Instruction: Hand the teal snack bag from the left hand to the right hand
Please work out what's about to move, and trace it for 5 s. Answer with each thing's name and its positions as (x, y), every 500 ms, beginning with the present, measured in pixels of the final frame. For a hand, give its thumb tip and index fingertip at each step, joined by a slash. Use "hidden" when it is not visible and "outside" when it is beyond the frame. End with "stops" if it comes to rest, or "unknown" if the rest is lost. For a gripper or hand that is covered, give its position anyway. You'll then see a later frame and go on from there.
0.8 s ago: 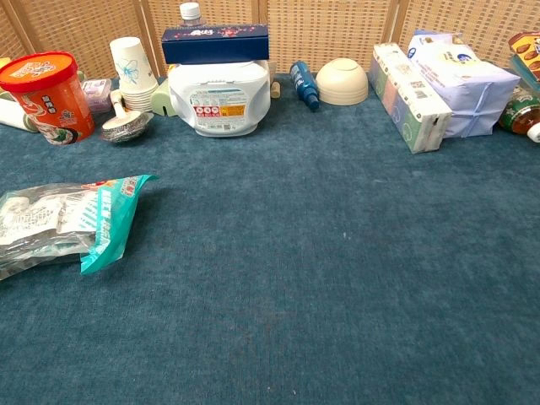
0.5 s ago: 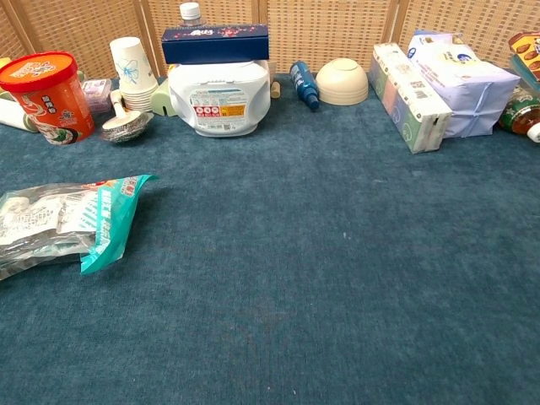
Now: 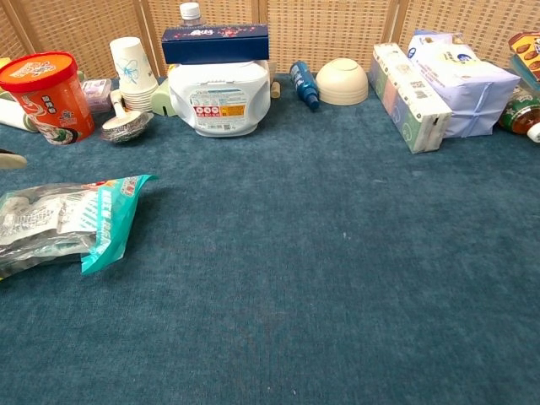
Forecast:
teal and clear snack bag: (62, 225) (69, 226) (75, 222) (94, 193) (144, 169) (210, 159) (275, 153) (320, 142) (342, 130) (351, 135) (355, 138)
left robot hand: (0, 249)/(26, 162) (13, 265)/(51, 189) (27, 257)/(60, 193) (48, 219)/(74, 157) (89, 191)/(122, 124) (143, 174)/(183, 106) (200, 164)/(233, 93) (244, 154)/(267, 83) (266, 141)/(283, 70) (274, 145)/(291, 75) (271, 148)/(290, 77)
right robot hand: outside outside outside outside outside (524, 192)/(510, 57) (487, 189)/(474, 51) (472, 195)/(459, 49) (443, 195)/(431, 63) (434, 180)/(423, 91) (448, 162)/(444, 108)

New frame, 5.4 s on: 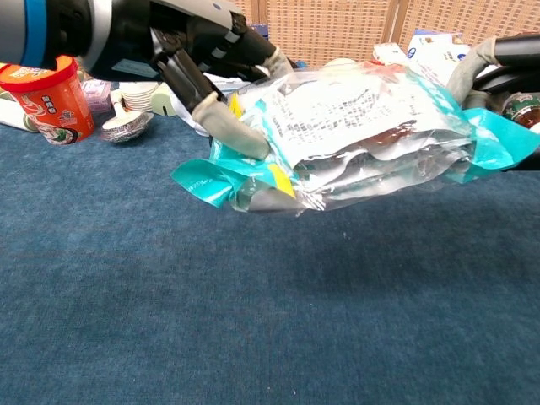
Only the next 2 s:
teal and clear snack bag: (355, 137) (383, 170) (412, 178) (406, 144) (373, 116)
left robot hand: (267, 154)/(291, 79) (176, 101)/(208, 20) (94, 65)/(110, 0) outside outside
right robot hand: (451, 152)/(447, 103) (470, 118)/(453, 105) (470, 90)/(453, 88) (447, 41)/(437, 37) (429, 0)/(418, 0)

